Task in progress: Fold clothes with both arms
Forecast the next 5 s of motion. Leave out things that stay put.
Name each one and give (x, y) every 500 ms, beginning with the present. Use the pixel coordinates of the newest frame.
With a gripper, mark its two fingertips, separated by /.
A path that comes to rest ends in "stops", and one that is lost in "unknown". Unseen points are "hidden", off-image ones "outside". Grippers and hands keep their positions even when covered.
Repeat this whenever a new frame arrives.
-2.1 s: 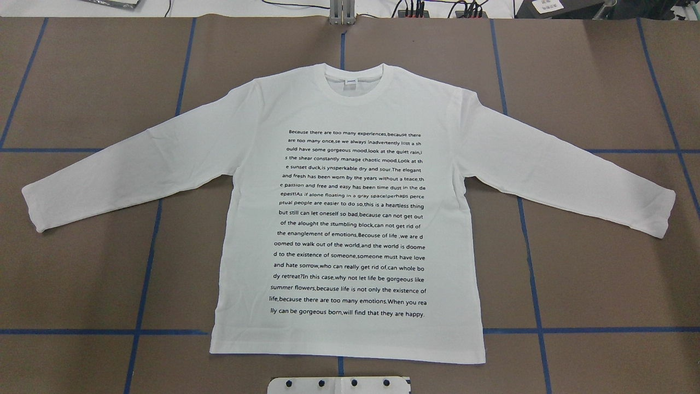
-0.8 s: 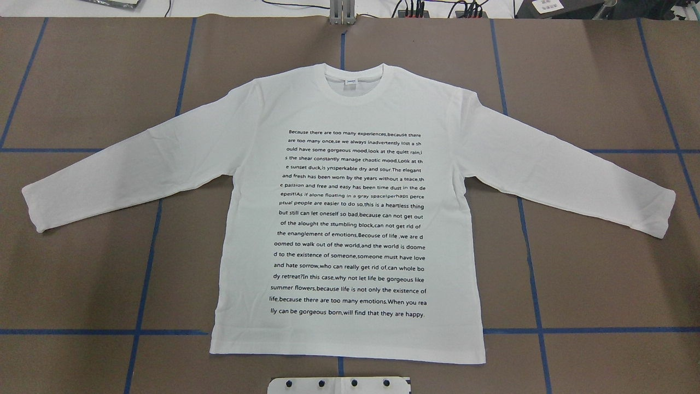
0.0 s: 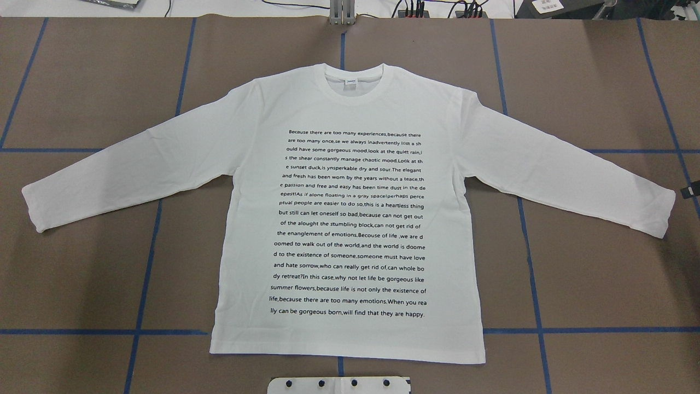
white long-sleeved printed shirt: (350, 205) (350, 205) (350, 205) (350, 204) (349, 204) (346, 204) (337, 204) (327, 205) (319, 209) stops
robot's right gripper: (686, 192)/outside (659, 201)/(693, 195) (656, 204)/(687, 199) (660, 205)/(679, 202) (660, 197)/(662, 196) (632, 176)/(632, 176) (561, 133)/(562, 133) (431, 100)/(432, 100) (320, 95)/(321, 95) (292, 129)/(293, 129) (273, 137)/(274, 137)

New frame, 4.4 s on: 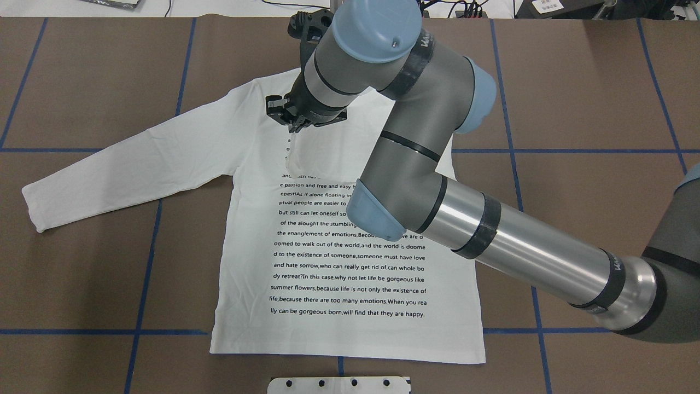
robot's left gripper: outside outside outside outside outside outside/(16, 174) outside/(36, 199) (8, 215)/(46, 206) (19, 215)/(53, 208) (35, 212)/(52, 208) (53, 211)/(54, 211)
robot's right gripper: (292, 126)/(293, 126) (276, 136)/(277, 136) (243, 140)/(258, 138) (229, 134)/(272, 132) (312, 111)/(357, 112) (452, 110)/(495, 104) (537, 123)/(580, 111) (548, 125)/(592, 113) stops

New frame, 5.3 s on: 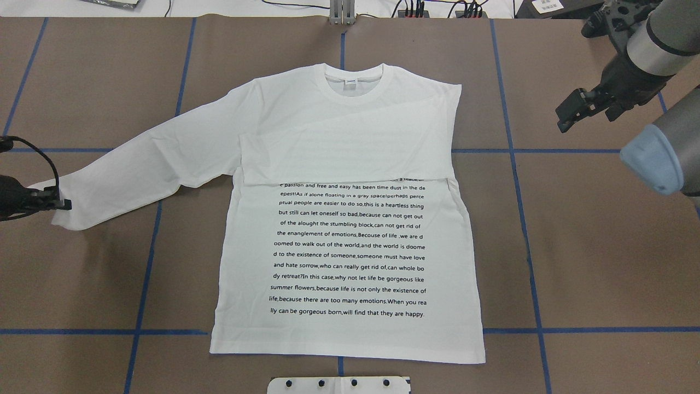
white long-sleeved printed shirt: (320, 210) (331, 212) (341, 214) (347, 215) stops
robot's left gripper: (68, 205)/(69, 205) (137, 157)/(138, 156) (237, 100)/(237, 100) (338, 47)/(339, 46) (366, 60)/(366, 60) (395, 102)/(396, 102) (433, 153)/(435, 152) (440, 166)/(472, 154) (409, 170)/(450, 156) (348, 185)/(391, 178) (284, 201)/(331, 200)
robot's right gripper: (562, 129)/(606, 119) (598, 161)/(643, 152) (620, 179)/(664, 170) (624, 182)/(669, 173) (622, 180)/(666, 171) (619, 177)/(662, 168) (617, 175)/(661, 166) (614, 173)/(658, 164) (592, 171)/(634, 165) (544, 194)/(586, 191) (502, 236)/(544, 235)

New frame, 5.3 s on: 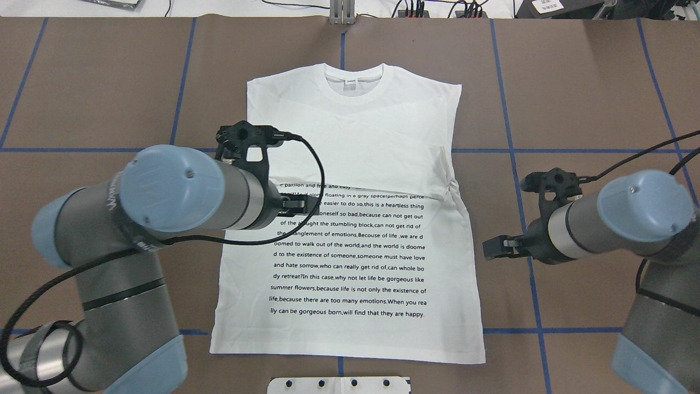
robot's left gripper: (242, 212)/(290, 215) (193, 235)/(242, 242) (190, 238)/(239, 244) (192, 241)/(242, 248) (192, 241)/(241, 248) (192, 242)/(242, 249) (192, 247)/(241, 251) (201, 298)/(248, 290) (204, 334)/(249, 323) (205, 338)/(243, 329) (205, 339)/(239, 330)
robot's right gripper: (480, 266)/(523, 266) (452, 331)/(496, 331) (451, 352)/(493, 352) (458, 353)/(497, 353) (464, 353)/(493, 353) (470, 353)/(479, 353) (465, 340)/(466, 340) (461, 325)/(463, 325) (462, 314)/(463, 314) (463, 309)/(465, 309) (465, 305)/(467, 305)

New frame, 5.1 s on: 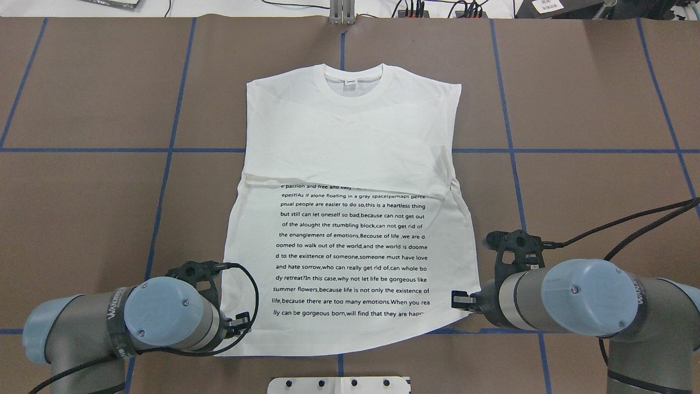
white long-sleeved printed shirt: (348, 212) (347, 211) (347, 210) (346, 209) (345, 208) (345, 206) (342, 212) (337, 218) (333, 221) (339, 202) (330, 185)
robot's left gripper: (205, 339)/(238, 330) (208, 345)/(238, 338) (210, 350)/(237, 344) (217, 350)/(233, 347) (232, 350)/(234, 349) (235, 342)/(237, 342) (217, 339)/(219, 338) (201, 380)/(203, 379) (193, 360)/(195, 359) (207, 244)/(209, 243) (198, 155)/(200, 154)
robot's right gripper: (466, 304)/(468, 304) (468, 301)/(470, 301) (470, 297)/(472, 297) (473, 291)/(475, 292) (476, 288)/(477, 289) (480, 283)/(482, 284) (500, 275)/(501, 275) (518, 293)/(520, 294) (515, 271)/(517, 272) (488, 182)/(490, 182) (457, 120)/(459, 120)

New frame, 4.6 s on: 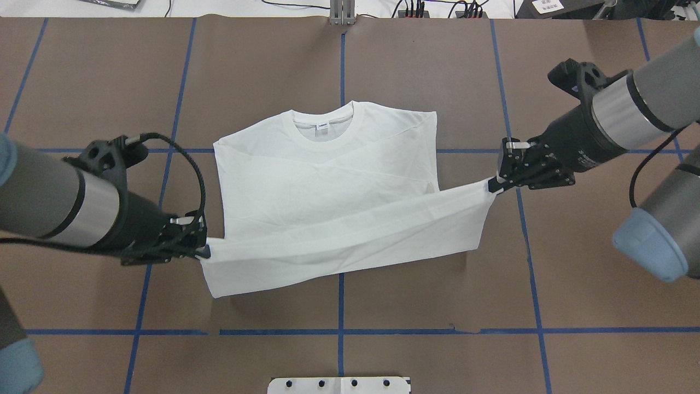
white long-sleeved printed shirt: (340, 198) (328, 183) stops
robot's left gripper: (209, 227)/(211, 227) (197, 147)/(199, 146) (212, 129)/(213, 128) (213, 129)/(214, 128) (214, 128)/(216, 128) (216, 127)/(218, 126) (213, 128)/(223, 123) (186, 121)/(221, 103) (172, 115)/(207, 95) stops
robot's right gripper: (485, 170)/(487, 170) (454, 114)/(455, 115) (437, 91)/(438, 91) (437, 92)/(438, 93) (437, 93)/(438, 93) (427, 98)/(428, 98) (421, 99)/(432, 101) (416, 112)/(453, 117) (430, 183)/(469, 185) (431, 218)/(468, 219) (432, 222)/(462, 223)

